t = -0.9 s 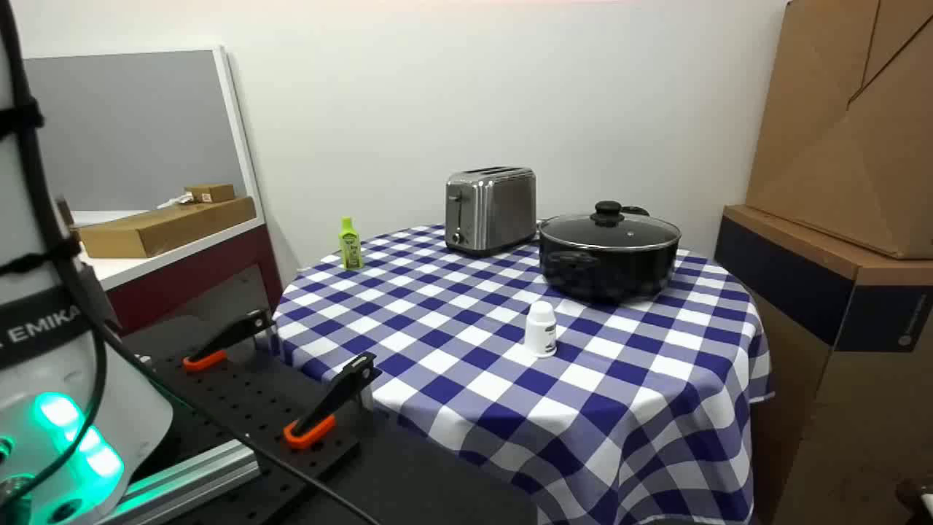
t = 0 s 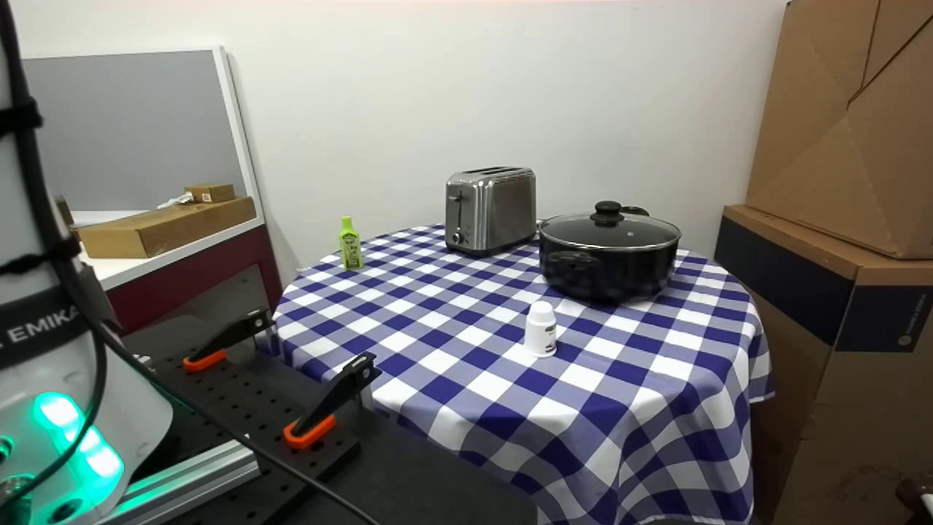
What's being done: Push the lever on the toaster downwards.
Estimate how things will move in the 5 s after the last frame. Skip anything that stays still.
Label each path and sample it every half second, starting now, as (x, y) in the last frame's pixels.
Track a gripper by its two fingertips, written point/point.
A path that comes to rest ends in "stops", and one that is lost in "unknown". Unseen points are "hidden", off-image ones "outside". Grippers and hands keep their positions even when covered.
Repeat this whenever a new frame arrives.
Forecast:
gripper: outside outside (464, 2)/(456, 7) (454, 65)/(454, 65) (449, 80)/(448, 81) (449, 81)/(448, 82) (459, 96)/(458, 97) (461, 132)/(461, 132) (456, 154)/(456, 154) (449, 167)/(449, 167) (457, 178)/(456, 178)

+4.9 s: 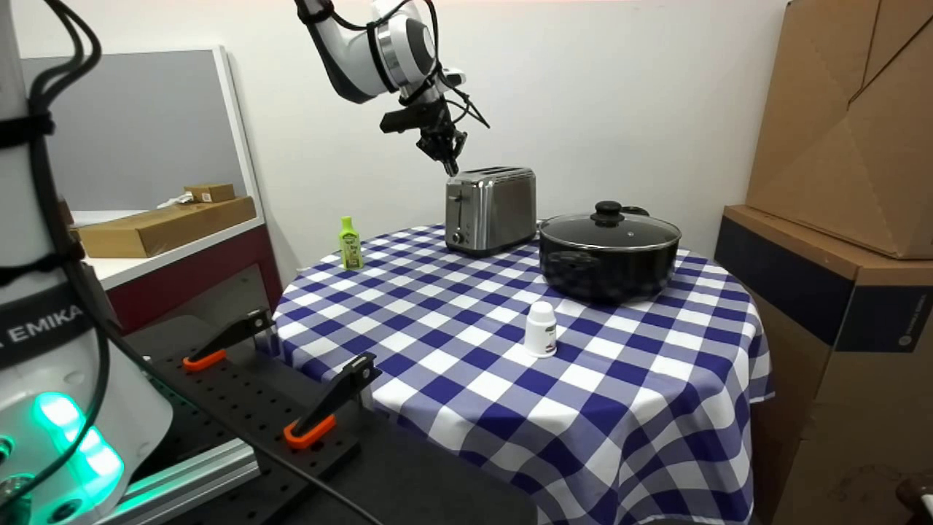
black toaster lever: (453, 198) (453, 198) (454, 206) (455, 215) (455, 224) stops
gripper: (455, 174)/(455, 174) (456, 186)/(456, 186) (459, 198)/(458, 199) (457, 209)/(456, 209) (457, 222)/(456, 222) (457, 222)/(456, 222) (454, 217)/(454, 217) (435, 187)/(434, 187) (415, 169)/(415, 169) (411, 153)/(410, 153) (424, 134)/(409, 133)

